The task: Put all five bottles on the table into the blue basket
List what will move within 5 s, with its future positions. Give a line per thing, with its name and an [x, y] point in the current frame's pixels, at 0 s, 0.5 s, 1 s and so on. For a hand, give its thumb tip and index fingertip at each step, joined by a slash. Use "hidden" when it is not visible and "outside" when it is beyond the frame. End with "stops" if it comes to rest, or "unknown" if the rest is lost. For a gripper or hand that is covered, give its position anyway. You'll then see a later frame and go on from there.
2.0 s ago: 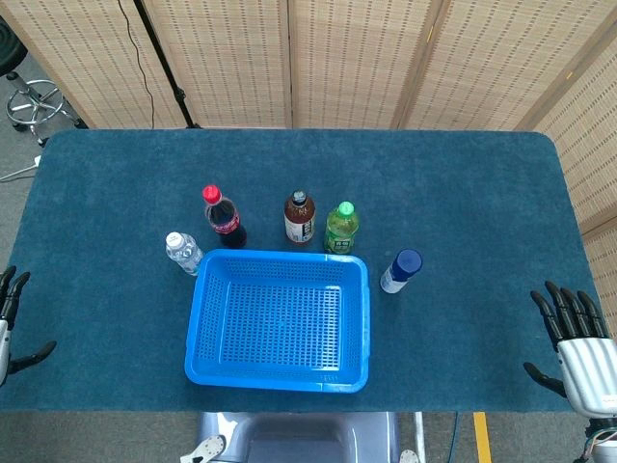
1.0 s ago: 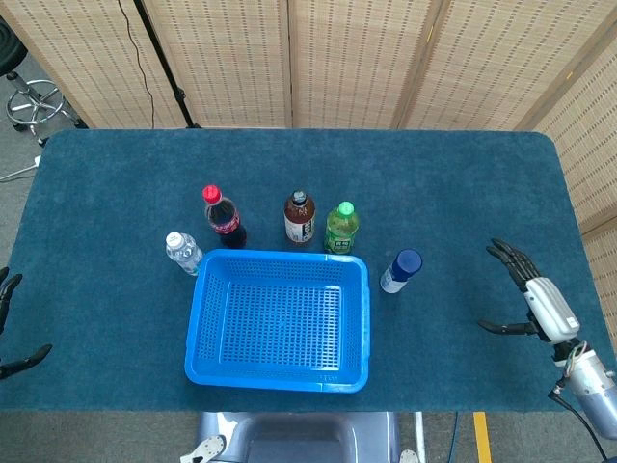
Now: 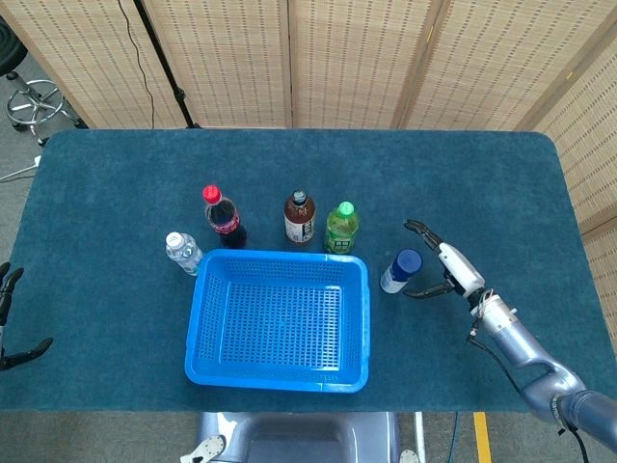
blue and white bottle: [401, 271] [404, 275] [405, 279] [368, 313] [330, 344] [312, 342] stops
clear water bottle: [185, 253] [185, 253] [185, 253] [185, 253] [185, 253] [185, 253] [185, 253] [185, 253] [185, 253] [185, 253] [167, 246]
left robot hand: [52, 339]/[23, 268] [52, 338]/[22, 268] [51, 339]/[21, 269] [50, 339]/[19, 270] [48, 338]/[16, 267] [53, 334]/[22, 262] [82, 312]/[54, 240] [126, 293]/[105, 225] [182, 285]/[168, 222] [198, 268]/[193, 222] [183, 255]/[180, 223]
right robot hand: [404, 292]/[405, 225] [398, 287]/[402, 255] [398, 291]/[402, 262] [362, 329]/[360, 293] [325, 360]/[320, 323] [355, 373]/[326, 302] [456, 346]/[445, 274] [495, 354]/[499, 280] [502, 352]/[511, 277] stops

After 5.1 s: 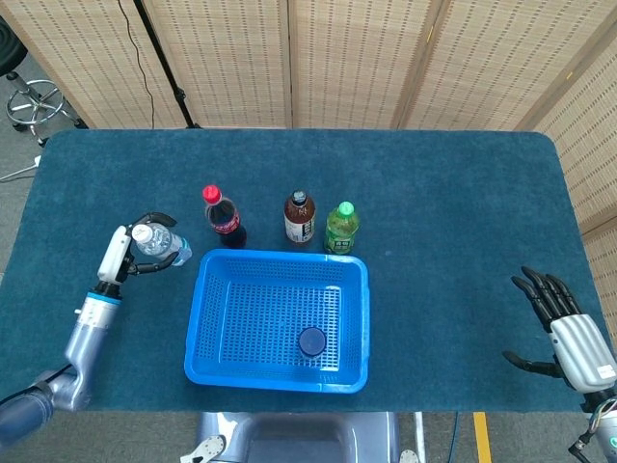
clear water bottle: [162, 244] [188, 286] [240, 330] [255, 341] stops
cola bottle with red cap: [226, 219] [226, 219] [226, 219] [226, 219] [226, 219] [226, 219] [226, 219] [226, 218] [225, 212] [215, 212] [229, 277]
left robot hand: [178, 253]/[175, 223] [202, 301]/[209, 264] [247, 356]/[264, 307] [228, 362]/[245, 288] [166, 325]/[160, 239] [158, 267]/[138, 194] [195, 239]/[179, 176] [231, 235]/[225, 177] [232, 224]/[236, 185] [221, 228]/[233, 198] [233, 295]/[251, 261]
right robot hand: [503, 352]/[512, 278] [499, 354]/[506, 280] [501, 353]/[509, 279] [501, 353]/[508, 279] [496, 355]/[501, 282] [495, 351]/[500, 279] [494, 346]/[498, 274] [496, 342]/[500, 270] [495, 342]/[500, 270] [492, 343]/[496, 272] [491, 345]/[493, 274]

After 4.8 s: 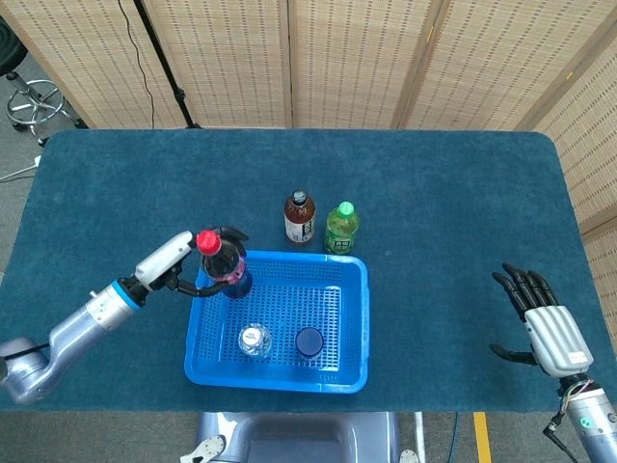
cola bottle with red cap: [226, 264] [234, 295] [227, 300] [221, 301] [225, 305] stops
green bottle: [341, 229] [341, 229] [341, 229] [341, 229] [341, 229] [341, 229] [341, 229] [343, 226] [348, 218] [357, 224] [360, 263]
left robot hand: [228, 282]/[245, 253] [238, 313]/[258, 271] [232, 315]/[250, 255] [184, 291]/[195, 225] [126, 275]/[125, 208] [92, 273]/[78, 207] [85, 273]/[66, 208] [84, 273]/[65, 209] [85, 275]/[67, 210] [88, 277]/[71, 212] [90, 279]/[75, 214]
right robot hand: [490, 345]/[493, 274] [492, 345]/[495, 274] [492, 343]/[496, 272] [477, 317]/[482, 244] [437, 284]/[441, 212] [388, 268]/[385, 198] [350, 257]/[349, 189] [331, 239]/[334, 190] [332, 224]/[338, 196] [342, 233]/[346, 202] [343, 276]/[344, 242]

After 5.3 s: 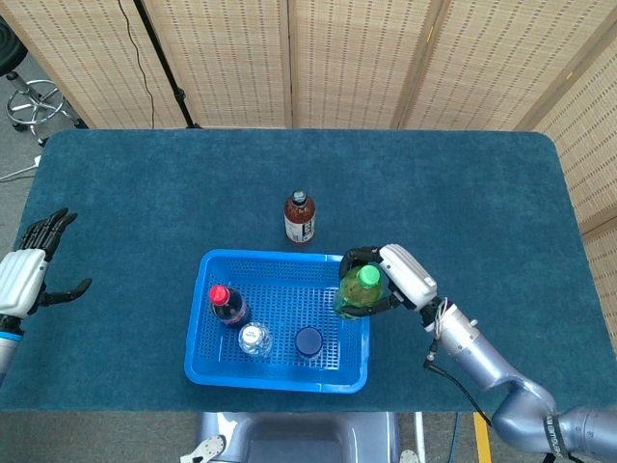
blue and white bottle: [308, 342] [308, 342] [280, 365] [268, 359] stops
clear water bottle: [255, 340] [255, 340] [255, 340] [252, 324] stops
green bottle: [359, 293] [342, 305] [312, 320] stops
brown tea bottle: [299, 219] [299, 219] [299, 219] [299, 219] [299, 219] [299, 219] [299, 218] [299, 216] [305, 214] [314, 252] [321, 272]
left robot hand: [92, 280]/[76, 214] [92, 281]/[77, 215] [93, 281]/[79, 216] [94, 282]/[81, 217] [95, 280]/[82, 215] [94, 278]/[78, 214] [93, 277]/[77, 214] [93, 277]/[78, 214] [98, 279]/[85, 215] stops
right robot hand: [341, 309]/[340, 274] [325, 321]/[324, 287] [339, 334]/[317, 258] [366, 269]/[360, 189] [361, 237]/[362, 172] [326, 240]/[325, 176] [306, 232]/[307, 184] [293, 222]/[295, 189] [302, 225]/[299, 188] [314, 265]/[307, 224] [320, 286]/[310, 246]

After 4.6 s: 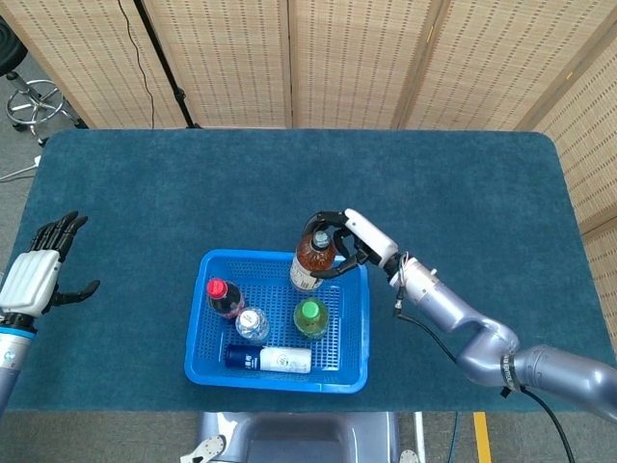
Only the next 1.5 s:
green bottle: [311, 318] [311, 318] [305, 325] [302, 327]
brown tea bottle: [312, 261] [324, 274] [330, 302] [330, 309]
left robot hand: [99, 281]/[87, 217] [101, 281]/[89, 218] [100, 283]/[89, 220] [86, 297]/[72, 235]
right robot hand: [311, 274]/[305, 233] [323, 288]/[312, 249] [343, 294]/[323, 230] [423, 286]/[410, 215]

